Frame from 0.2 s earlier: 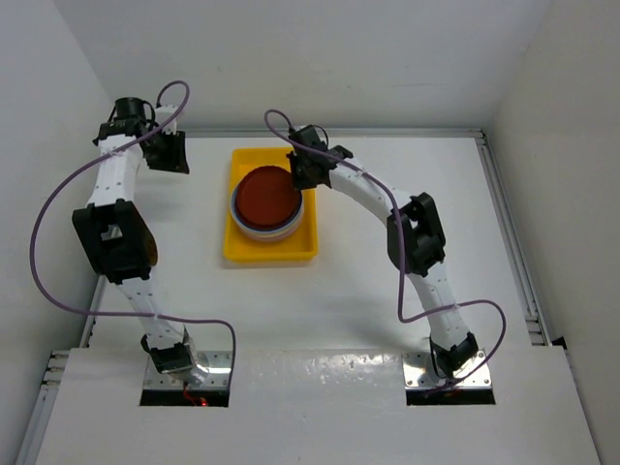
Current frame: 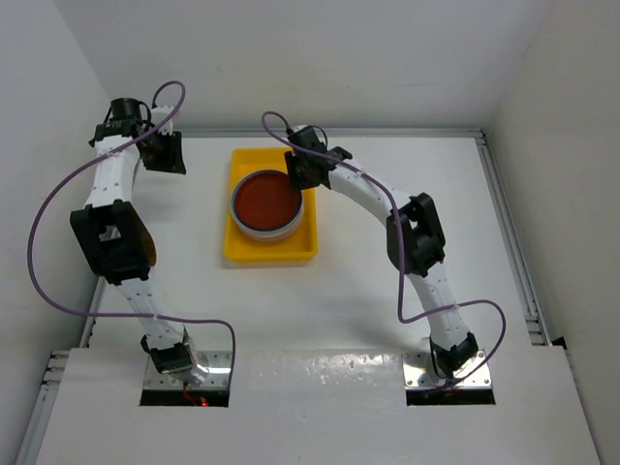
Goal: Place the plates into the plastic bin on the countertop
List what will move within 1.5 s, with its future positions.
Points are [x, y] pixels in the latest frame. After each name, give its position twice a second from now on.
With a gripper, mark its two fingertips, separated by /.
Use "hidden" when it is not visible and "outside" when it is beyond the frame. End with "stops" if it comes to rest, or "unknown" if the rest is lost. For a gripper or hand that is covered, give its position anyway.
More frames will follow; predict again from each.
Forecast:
robot's left gripper: [174, 170]/[185, 171] [171, 170]/[183, 171] [167, 174]/[179, 175] [167, 185]/[178, 186]
robot's right gripper: [293, 186]/[301, 185] [292, 185]/[315, 180] [413, 163]/[445, 176] [426, 219]/[457, 236]

